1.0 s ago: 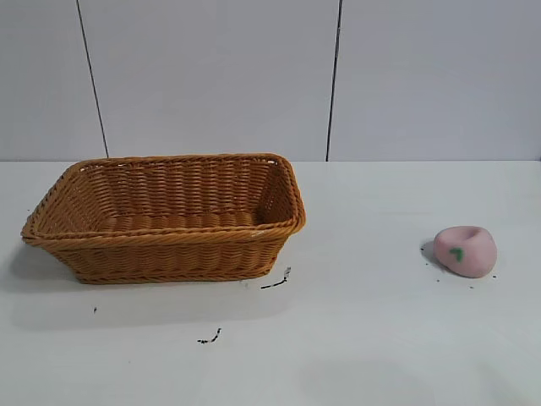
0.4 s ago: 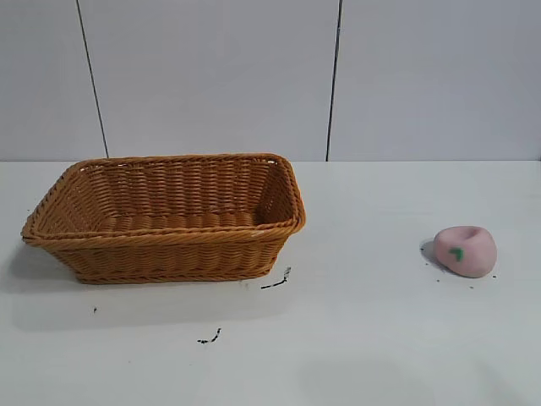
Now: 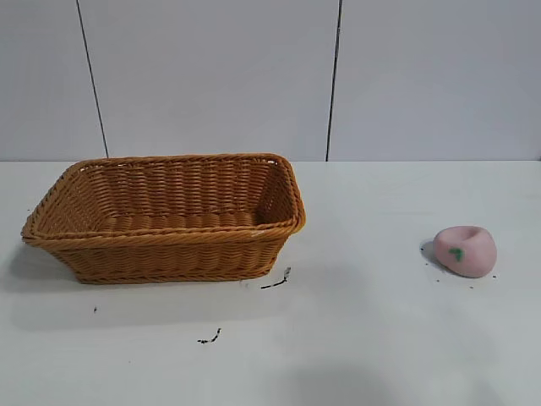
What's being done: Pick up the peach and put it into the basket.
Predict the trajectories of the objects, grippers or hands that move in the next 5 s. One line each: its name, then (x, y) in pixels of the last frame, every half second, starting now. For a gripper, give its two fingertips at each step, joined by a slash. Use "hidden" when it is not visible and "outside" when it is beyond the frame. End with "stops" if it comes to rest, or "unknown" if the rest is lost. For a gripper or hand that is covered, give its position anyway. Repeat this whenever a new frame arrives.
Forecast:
pink peach: (465, 251) (465, 251) (465, 251) (466, 249) (473, 230) (475, 120) (326, 47) (217, 158) (203, 216) (204, 222) (204, 222)
black robot gripper: outside (524, 150)/(539, 155) (448, 210)/(535, 215) (443, 255)/(520, 255) (468, 235)/(502, 227) (474, 124)/(498, 110) (325, 53)/(348, 38) (218, 166)/(235, 151) (178, 221)/(235, 200) (183, 124)/(255, 113) (315, 75)/(387, 72)

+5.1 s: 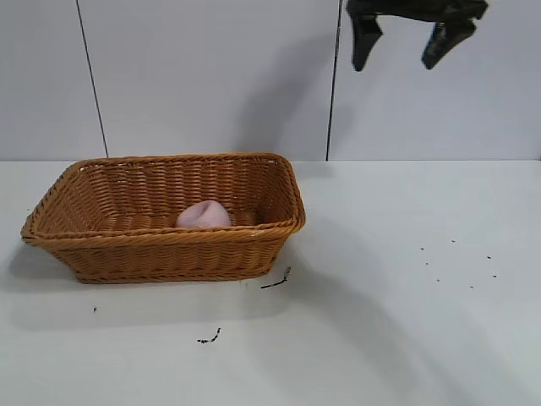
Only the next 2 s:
black robot gripper: (358, 70)/(429, 69) (447, 51)/(515, 53) (481, 38)/(539, 41) outside outside

